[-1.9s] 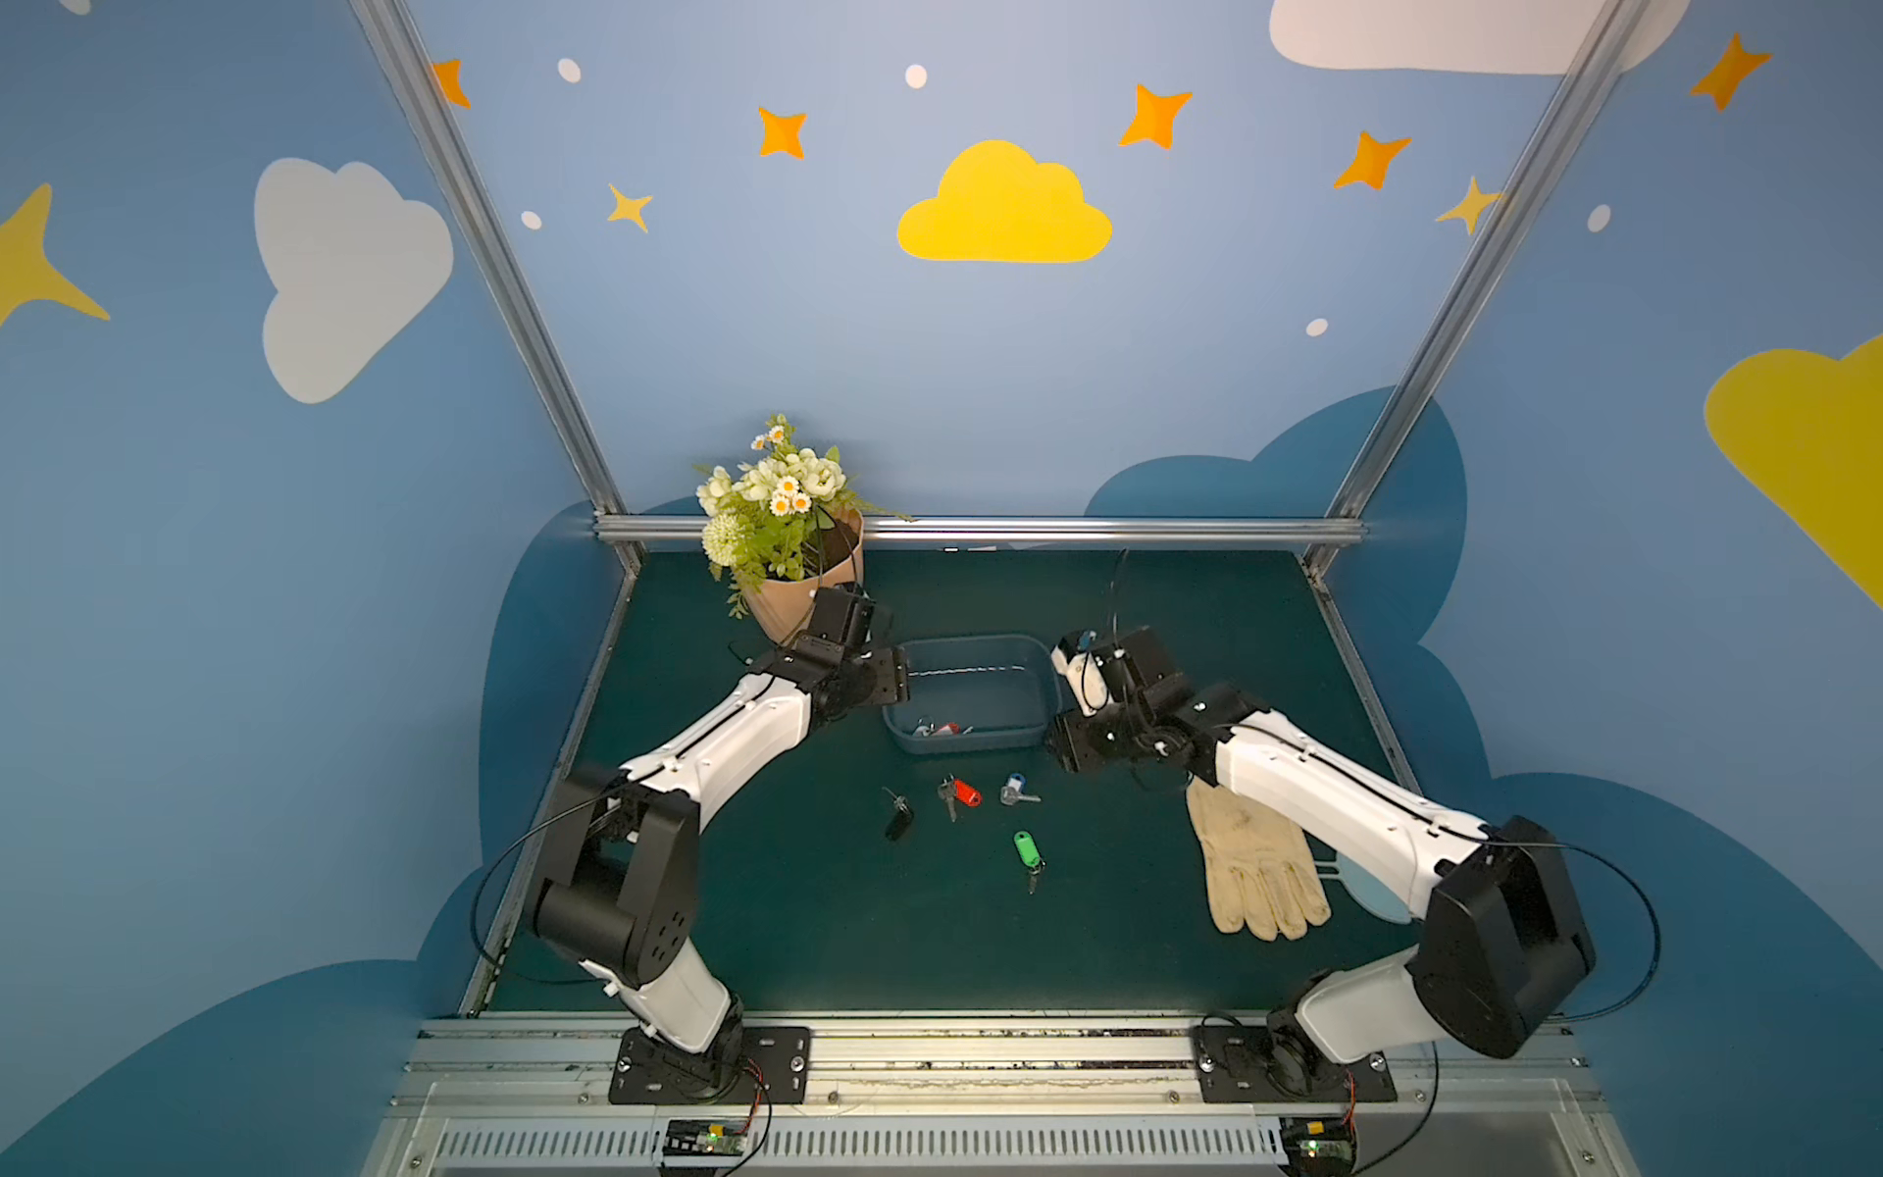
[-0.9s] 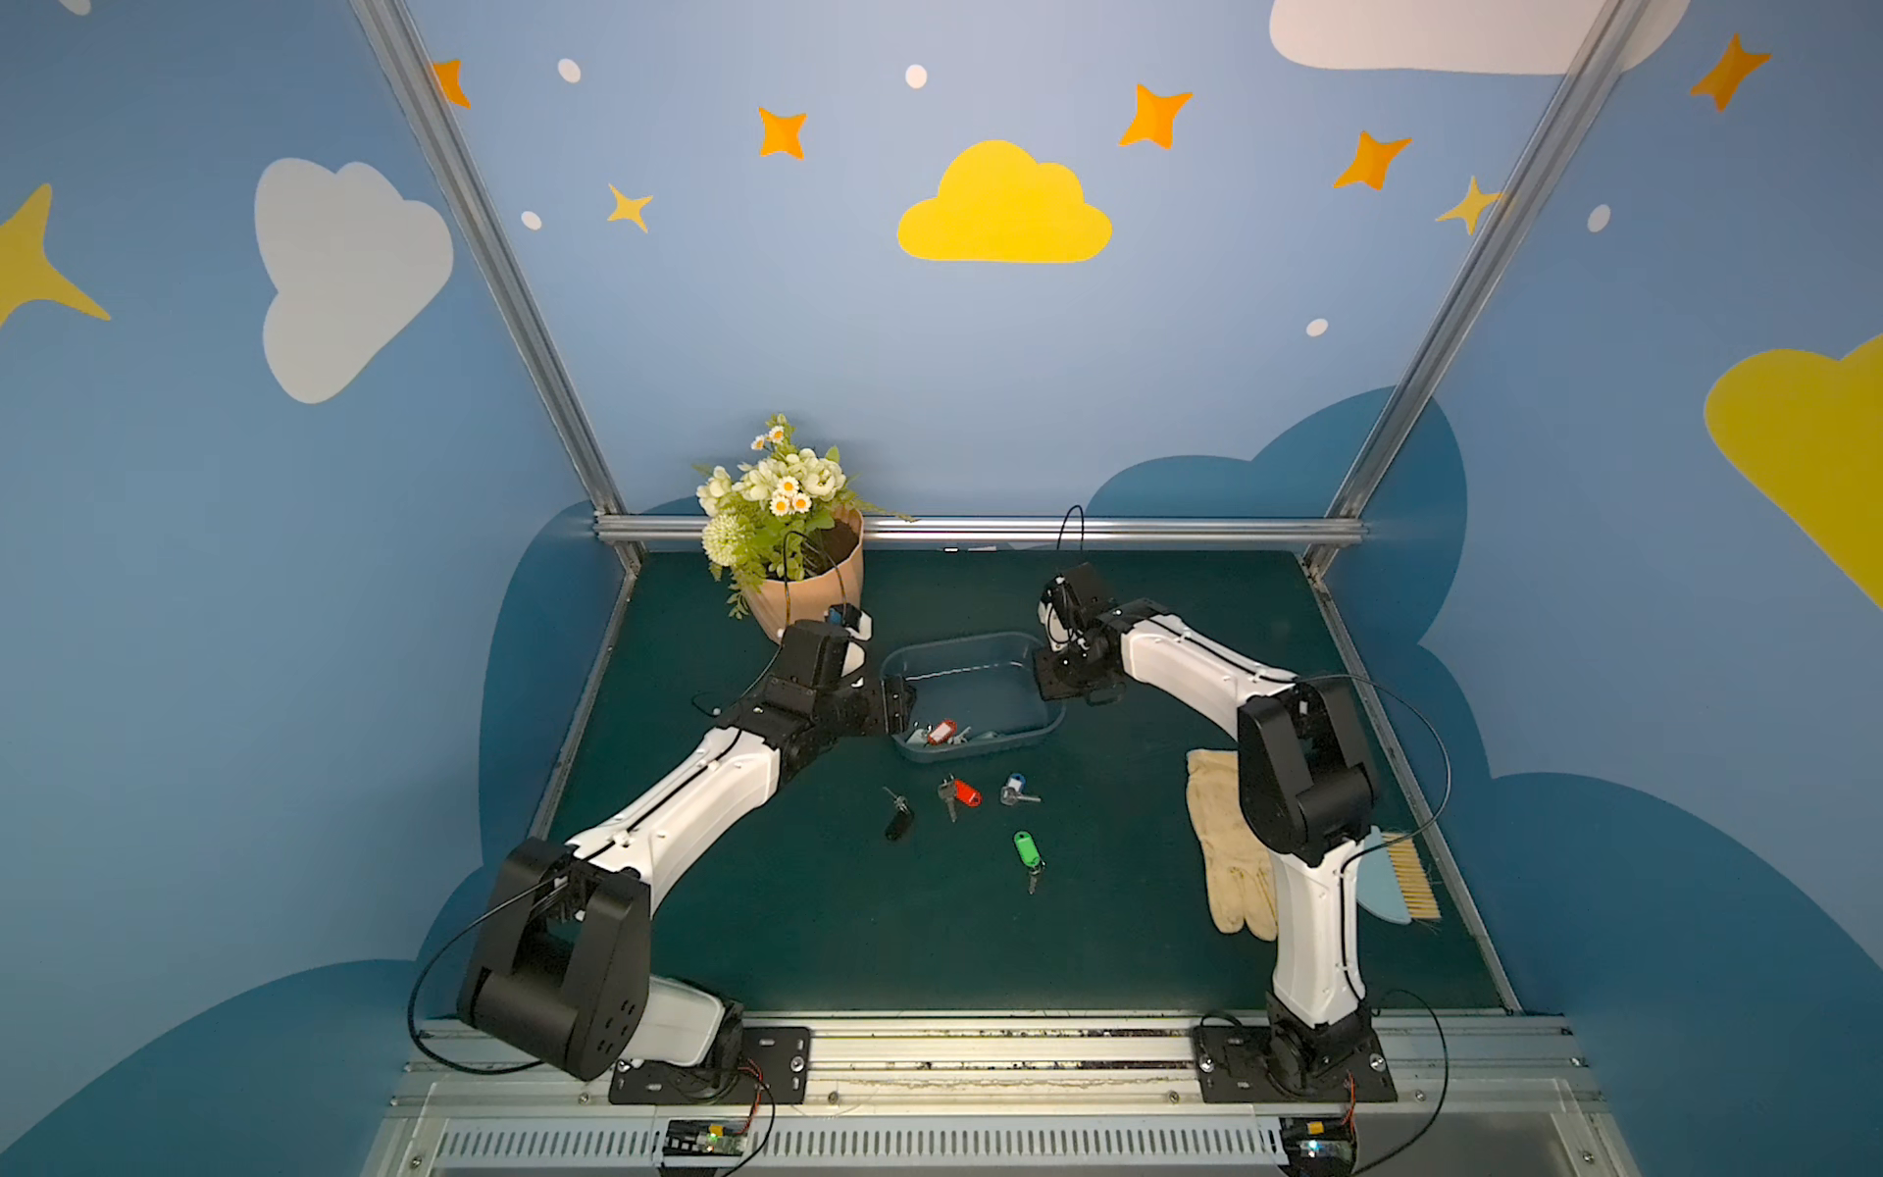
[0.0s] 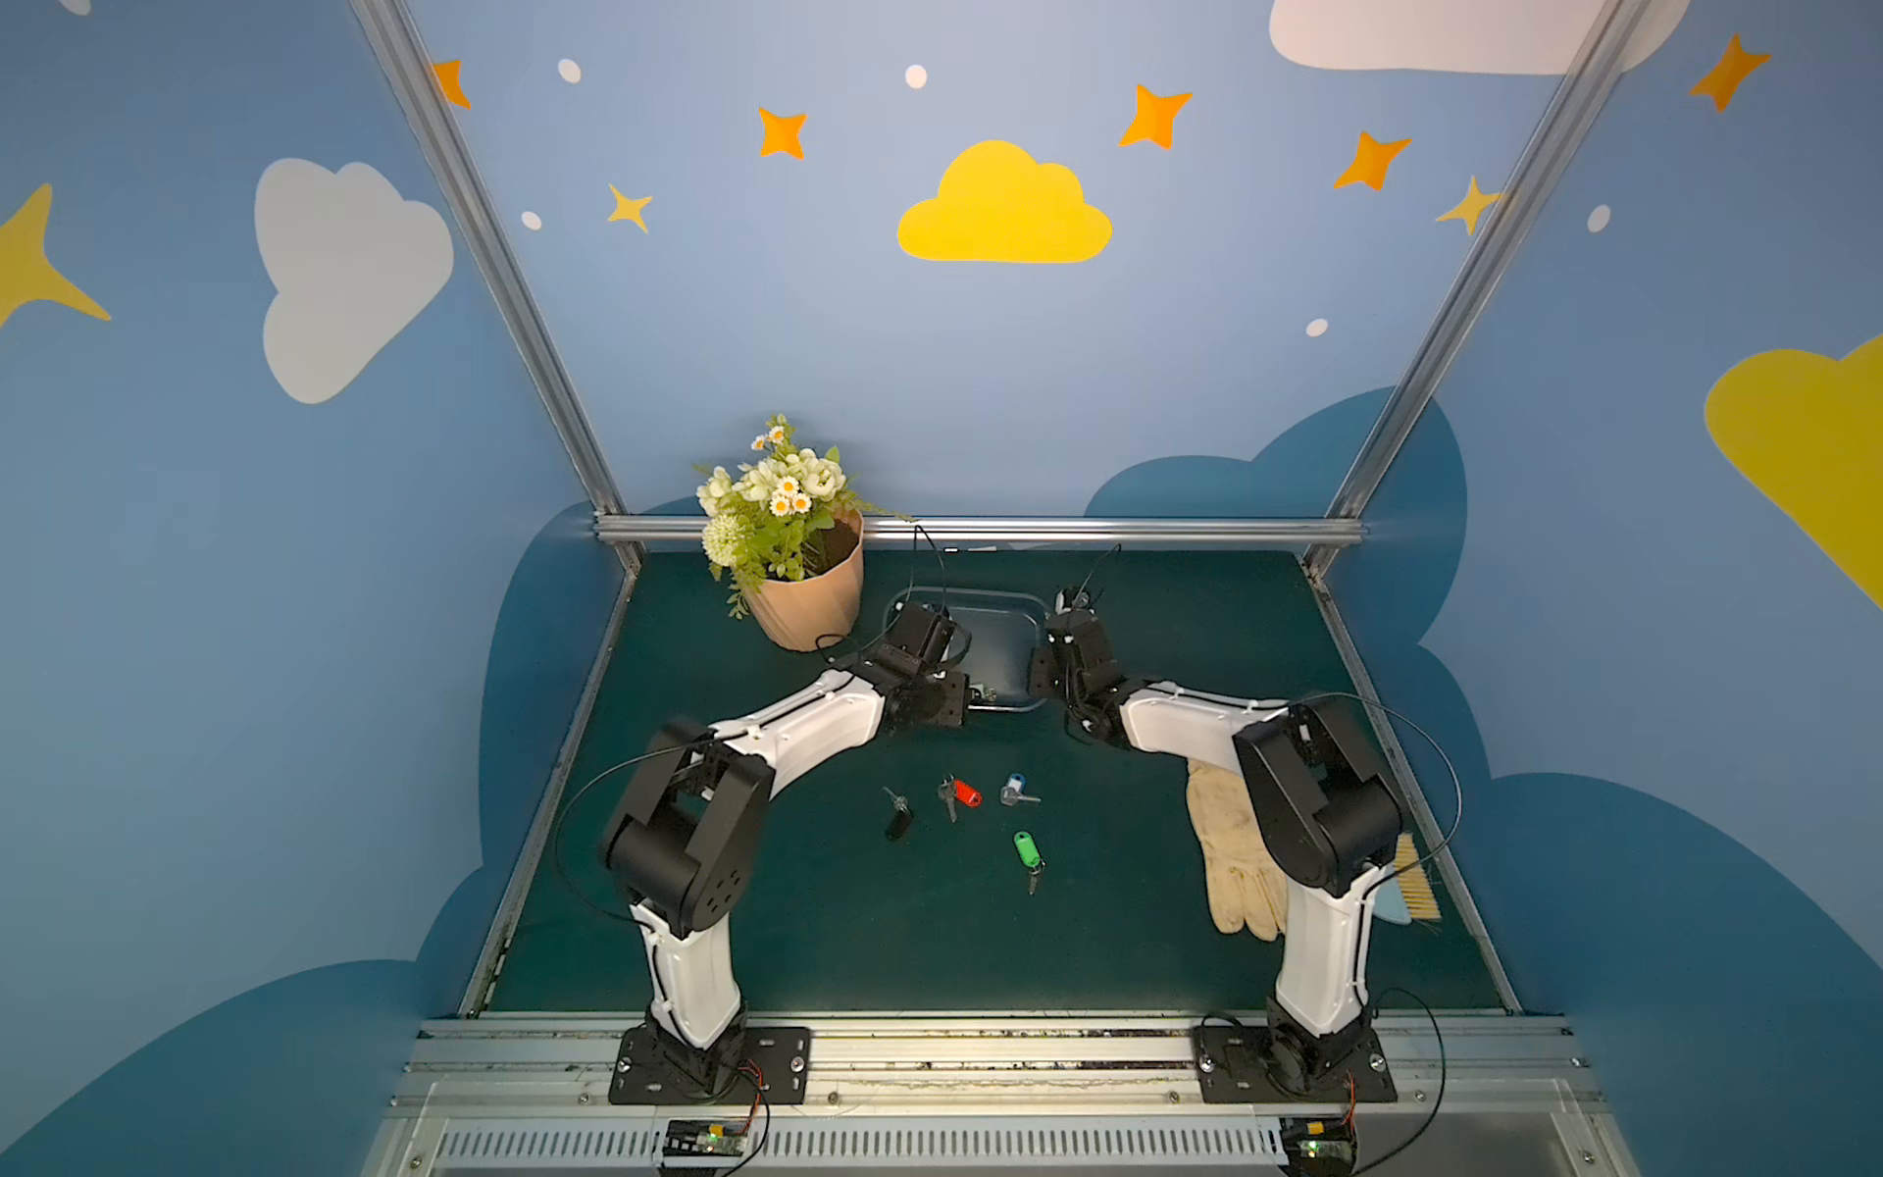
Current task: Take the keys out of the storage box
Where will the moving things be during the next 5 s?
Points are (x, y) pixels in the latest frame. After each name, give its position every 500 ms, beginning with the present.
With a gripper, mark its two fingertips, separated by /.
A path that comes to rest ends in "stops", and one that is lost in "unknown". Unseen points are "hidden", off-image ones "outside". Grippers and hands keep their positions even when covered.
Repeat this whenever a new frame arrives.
left gripper: (974, 703)/(968, 686) (965, 694)/(953, 683) (968, 696)/(956, 684) (968, 697)/(956, 686) (962, 694)/(945, 689) stops

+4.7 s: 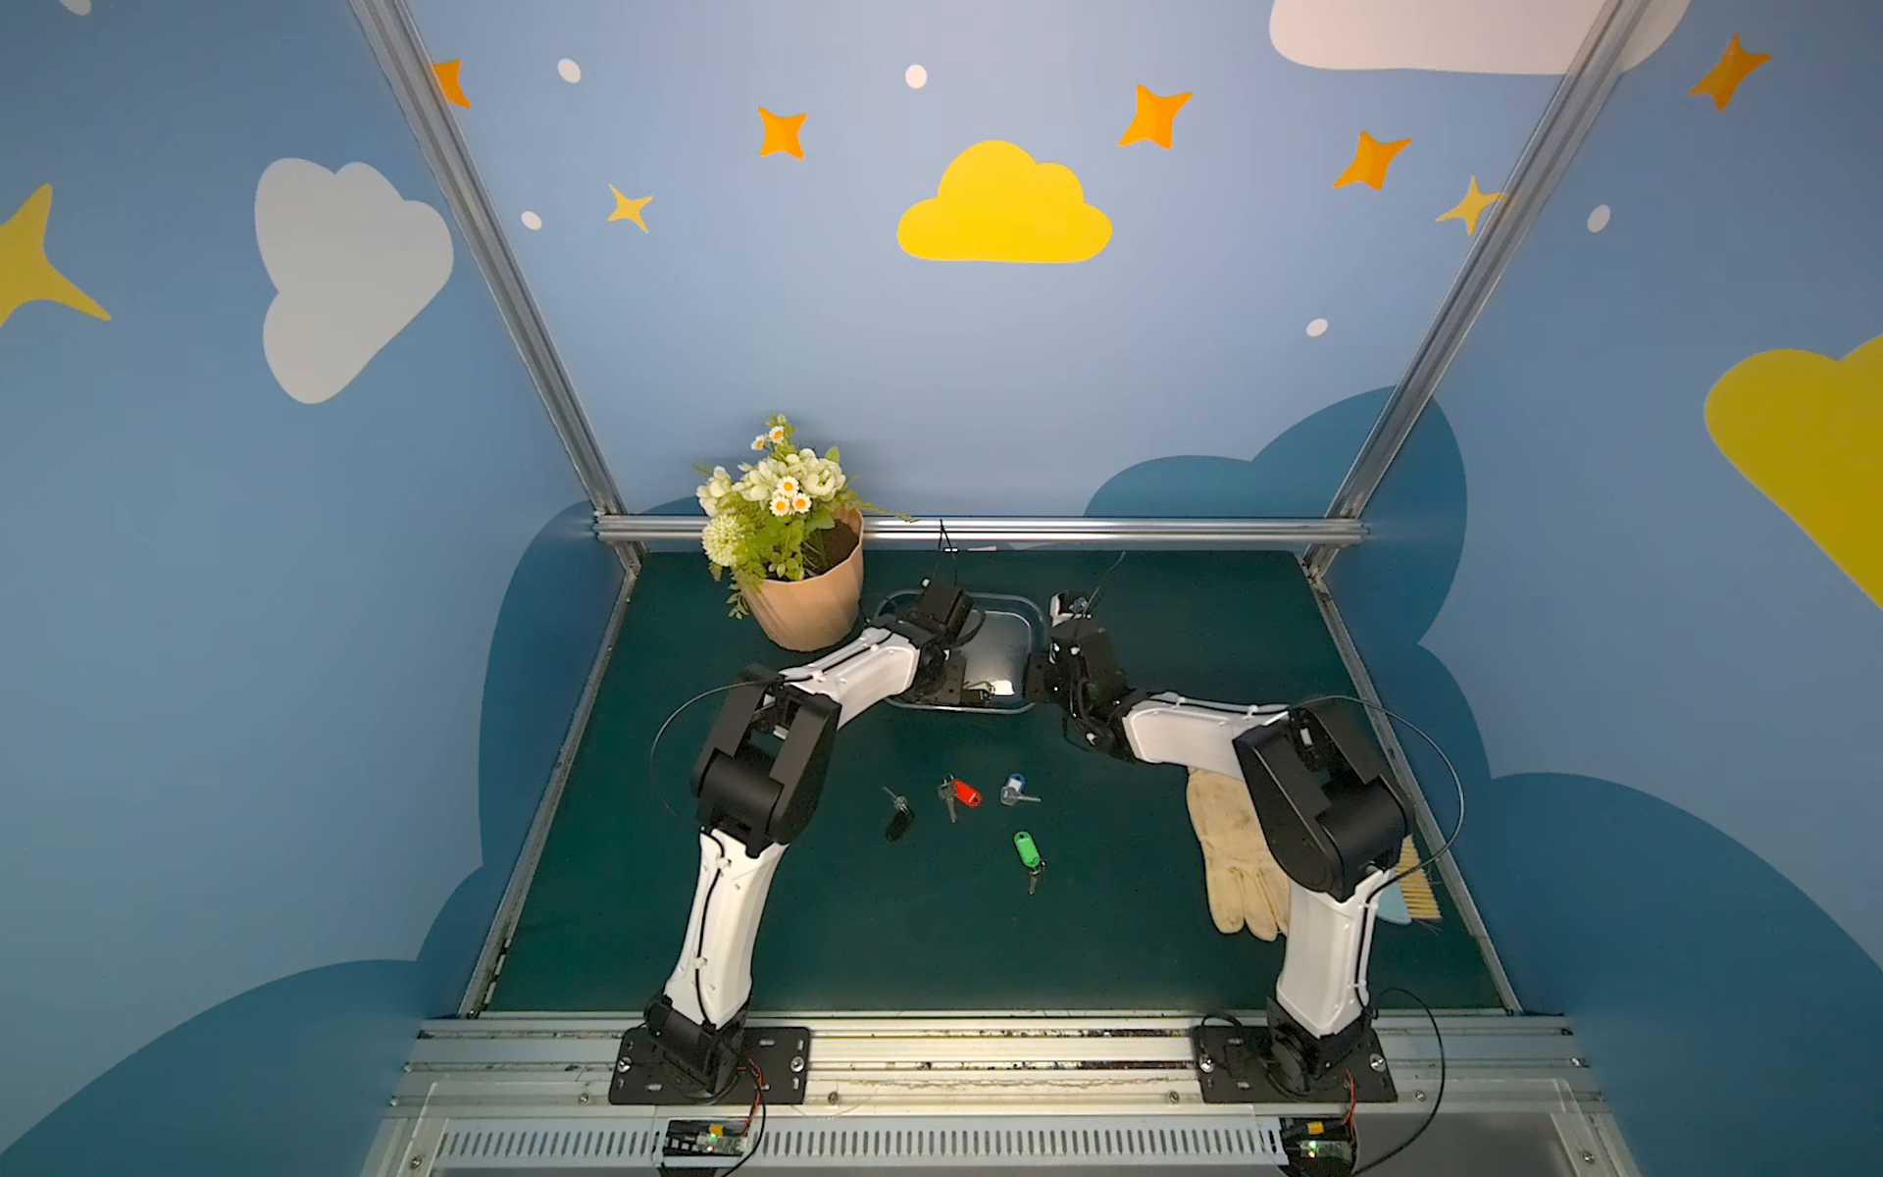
key with red and white tag: hidden hidden (921, 683) (900, 694) (950, 836) (965, 876) (971, 892) stops
left gripper: (956, 689)/(947, 683) (946, 683)/(937, 678) (936, 677)/(927, 674) (903, 706)/(897, 700) (950, 844)/(947, 833) (967, 874)/(962, 862) (951, 870)/(949, 853) (914, 851)/(914, 831) (909, 823)/(909, 805) (906, 744)/(906, 724) (906, 699)/(902, 685)

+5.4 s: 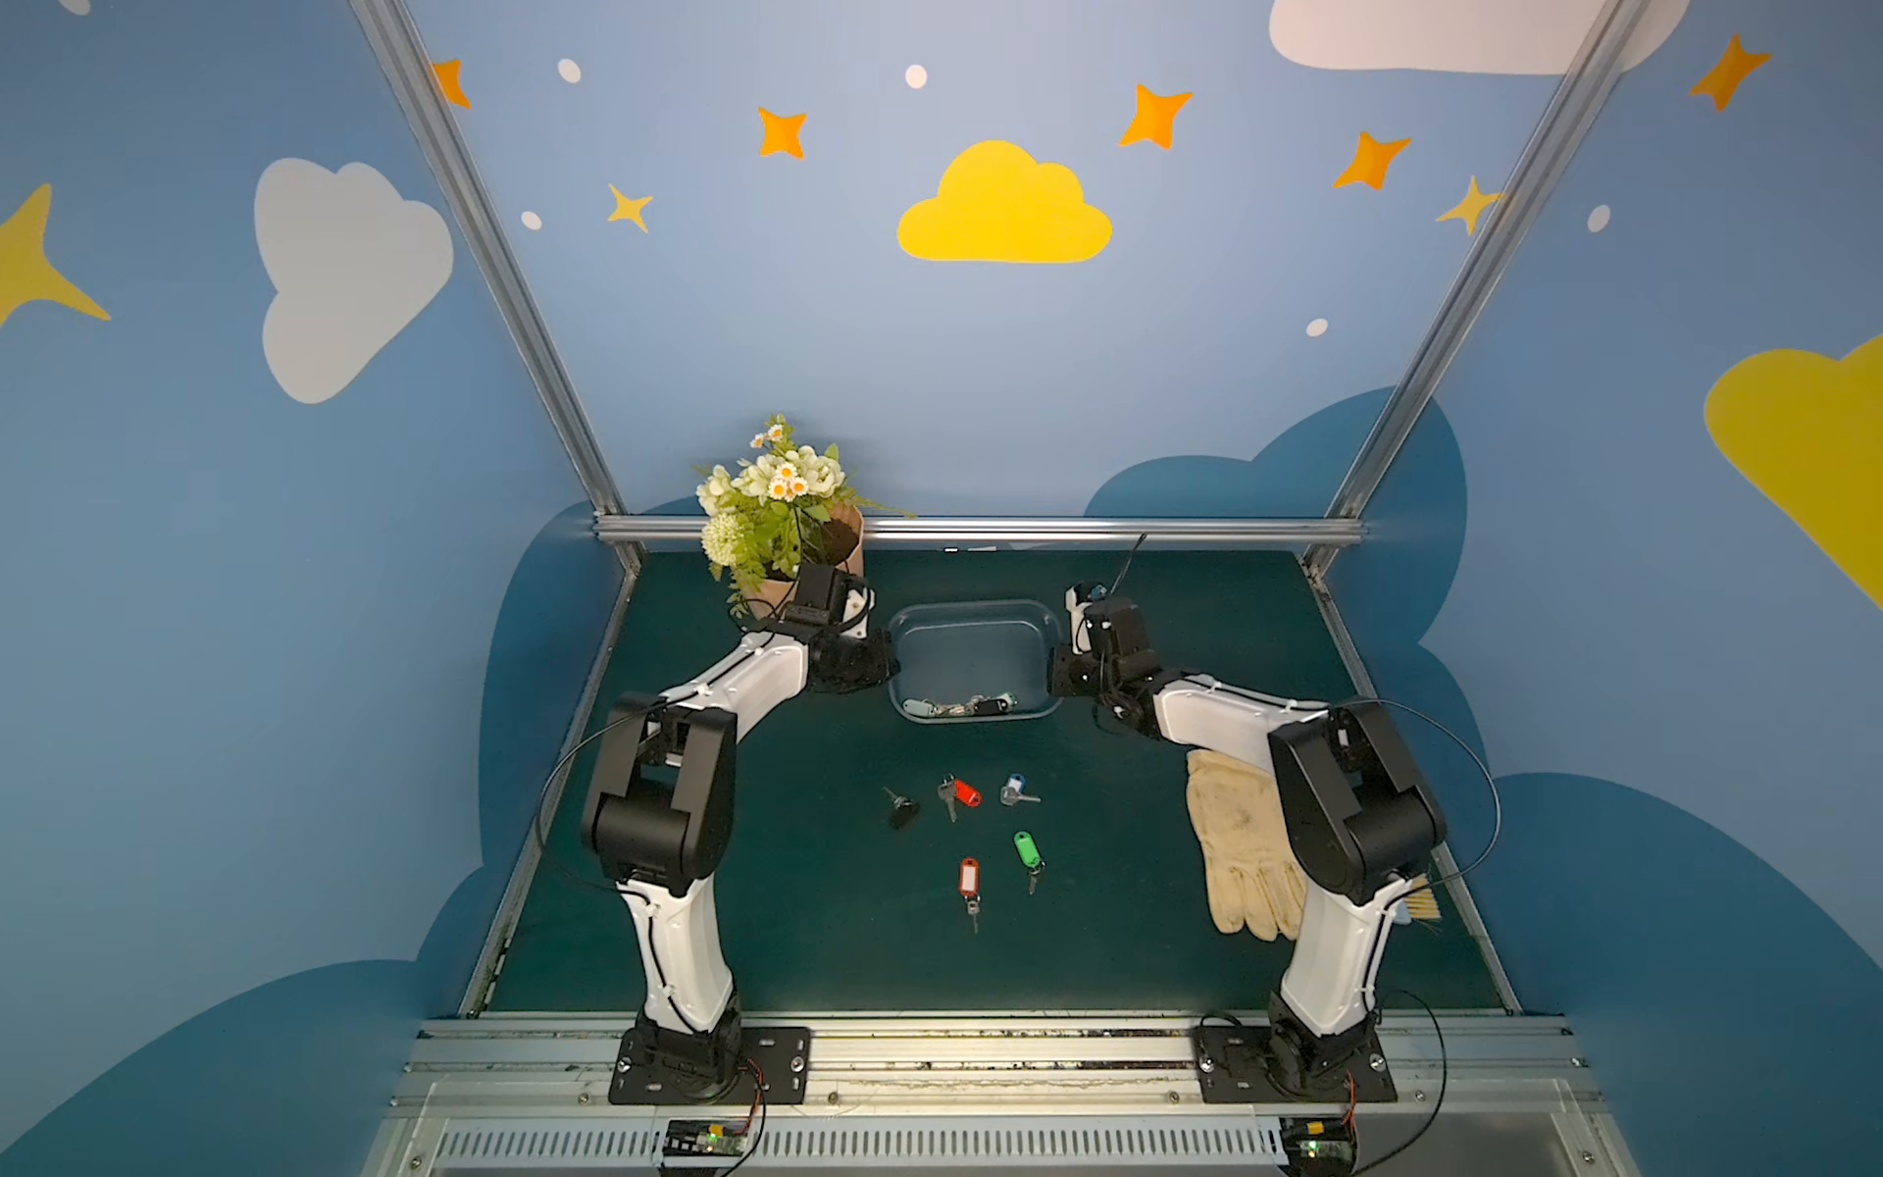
silver key with black tag: (986, 703) (994, 697) (992, 708) (988, 712) (982, 708) hidden hidden (970, 687) (957, 733) (904, 851) (900, 890)
right gripper: (1050, 677)/(1062, 674) (1068, 662)/(1071, 641) (1013, 708)/(1014, 688) (993, 720)/(993, 701) (984, 714)/(984, 696) (965, 708)/(965, 691) (955, 701)/(955, 688) (971, 694)/(971, 684) (966, 735)/(966, 724) (910, 849)/(913, 837) (913, 889)/(913, 877)

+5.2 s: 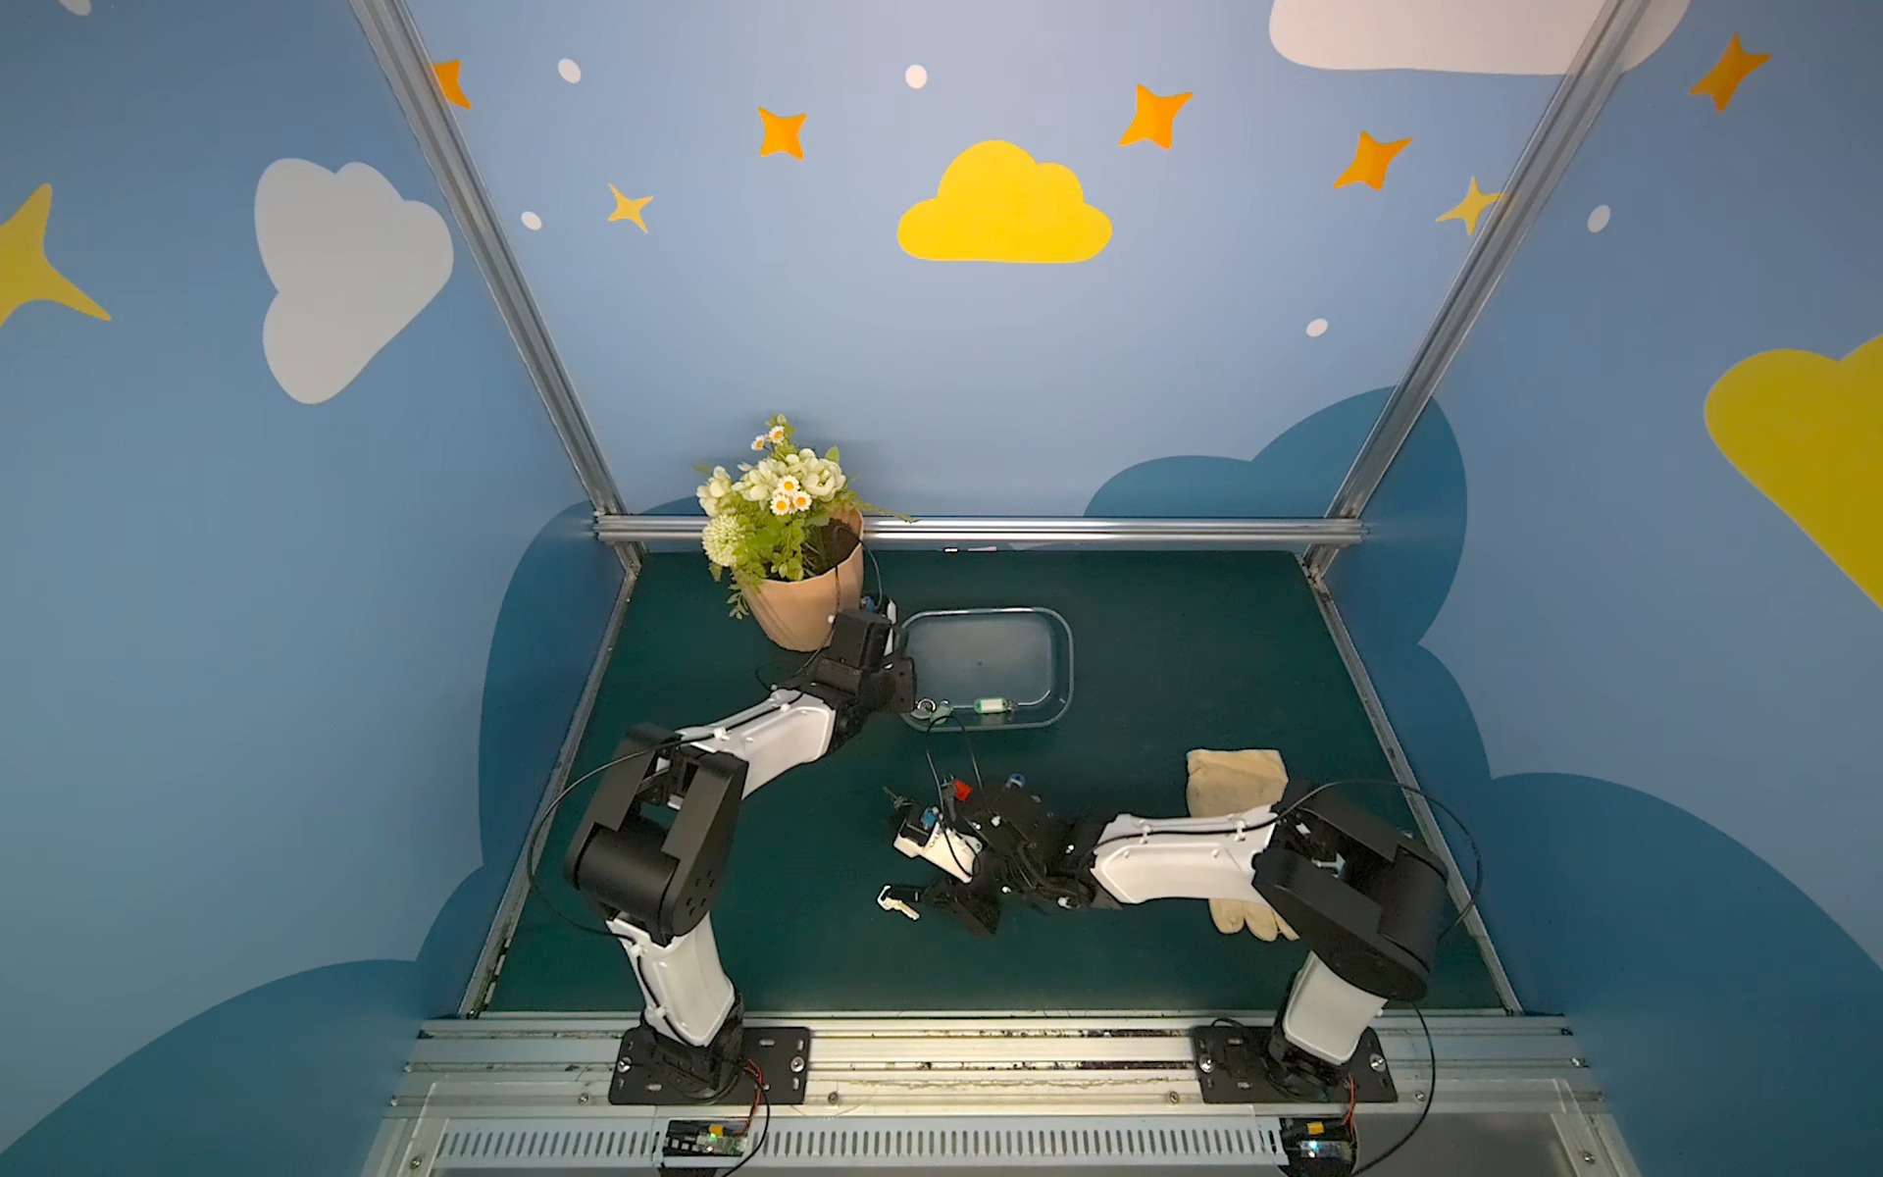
key with light blue tag: (933, 709) (933, 709) (930, 715) hidden hidden hidden (983, 694) (1008, 826) (1035, 927) (1048, 945) (1049, 944)
left gripper: (912, 694)/(900, 689) (912, 694)/(900, 689) (909, 697)/(897, 691) (907, 700)/(895, 694) (906, 699)/(894, 693) (906, 690)/(894, 684) (911, 678)/(899, 672) (912, 674)/(900, 670) (916, 678)/(904, 673) (928, 674)/(920, 659) (938, 661)/(931, 638)
right gripper: (915, 900)/(915, 889) (947, 889)/(947, 868) (936, 715)/(936, 697) (931, 718)/(928, 700) (923, 716)/(920, 699) (934, 707)/(931, 695) (974, 702)/(973, 690) (1016, 828)/(1018, 816) (1045, 929)/(1048, 917) (1062, 951)/(1061, 938) (1063, 950)/(1061, 932)

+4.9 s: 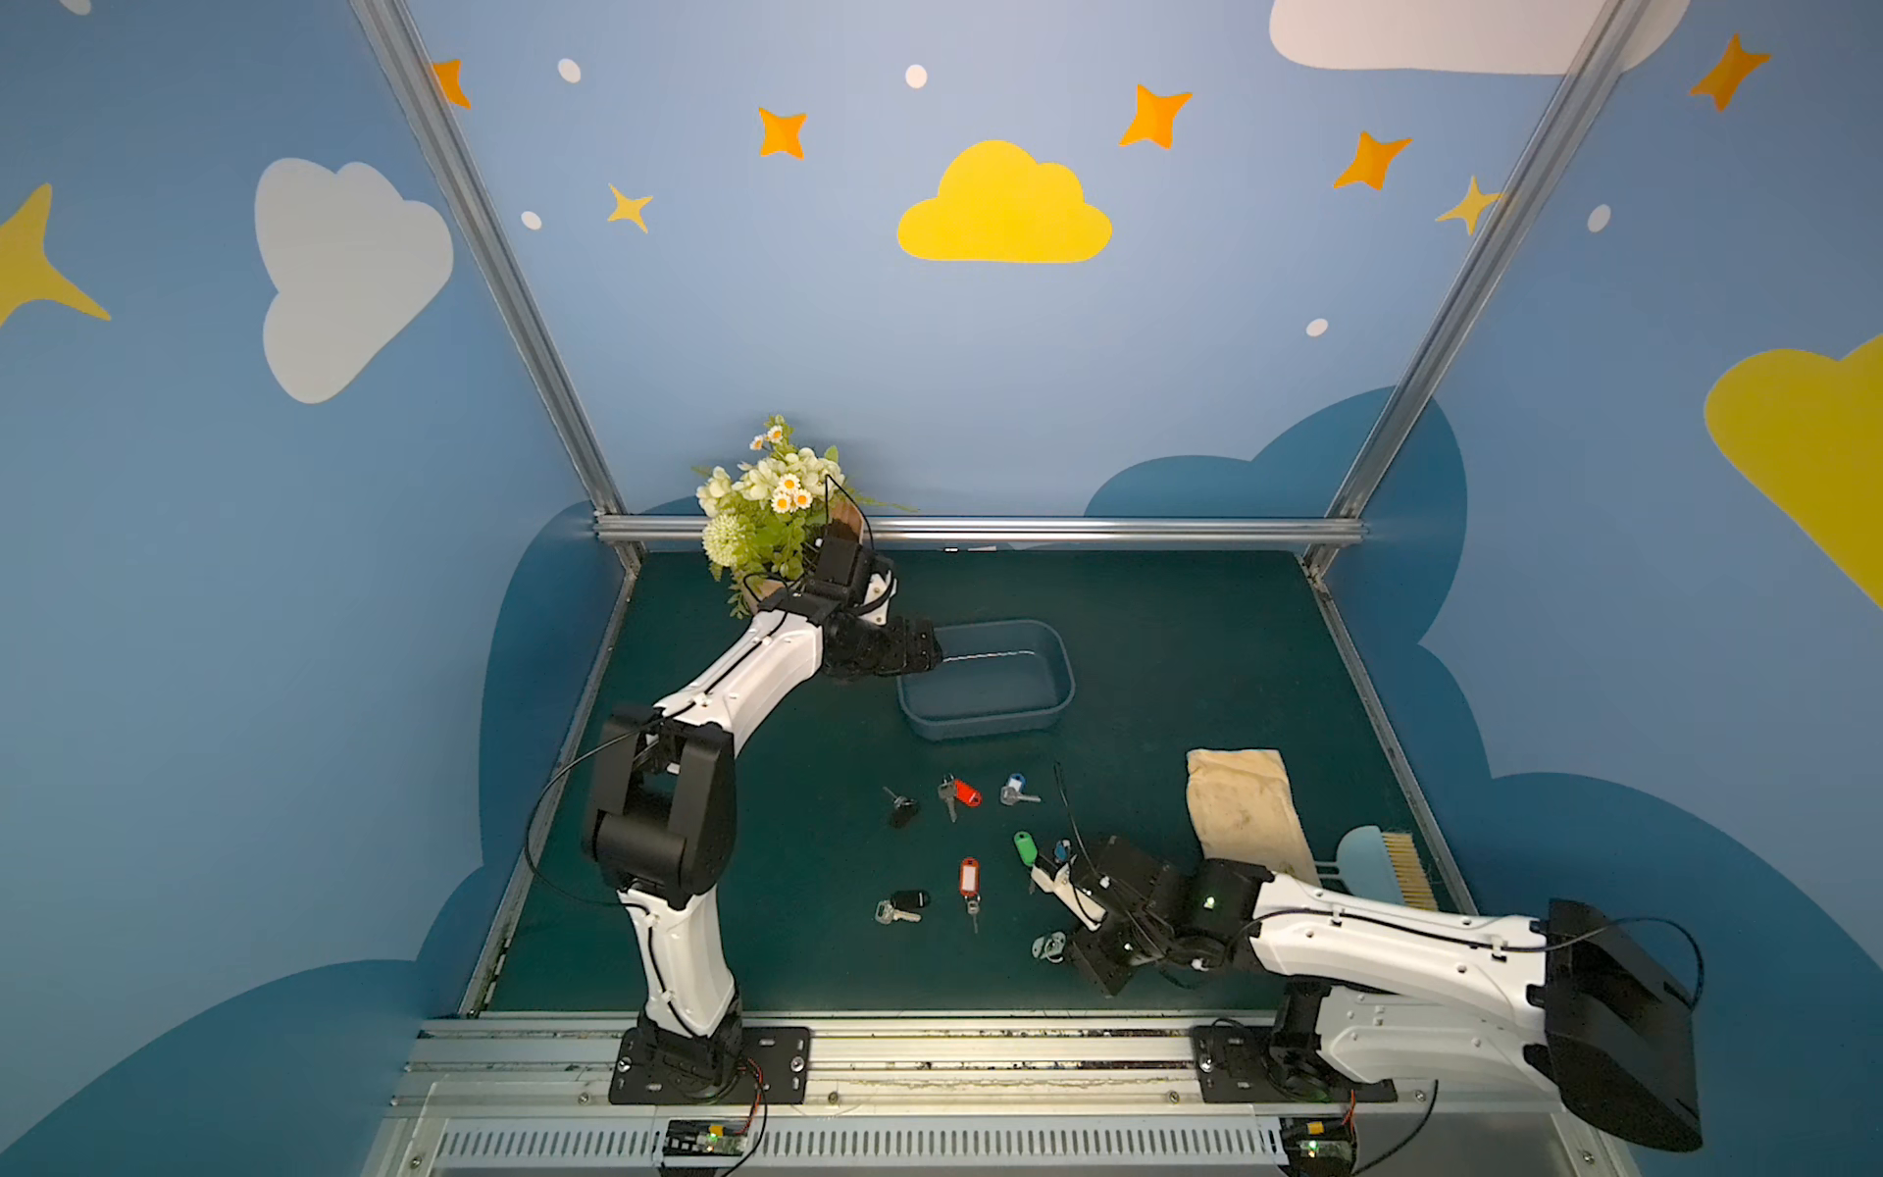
left gripper: (938, 659)/(933, 636) (936, 668)/(927, 644) (921, 699)/(916, 676) (920, 721)/(917, 699) (929, 727)/(928, 706) (943, 723)/(946, 698) (966, 718)/(970, 690) (979, 714)/(982, 688) (978, 711)/(981, 687) (981, 709)/(983, 686) (993, 711)/(997, 692)
right gripper: (1068, 953)/(1065, 936) (1050, 942)/(1050, 921) (1052, 761)/(1052, 740) (1050, 669)/(1055, 656) (1051, 660)/(1060, 651) (1055, 667)/(1065, 661) (1045, 680)/(1057, 677) (1034, 689)/(1046, 686) stops

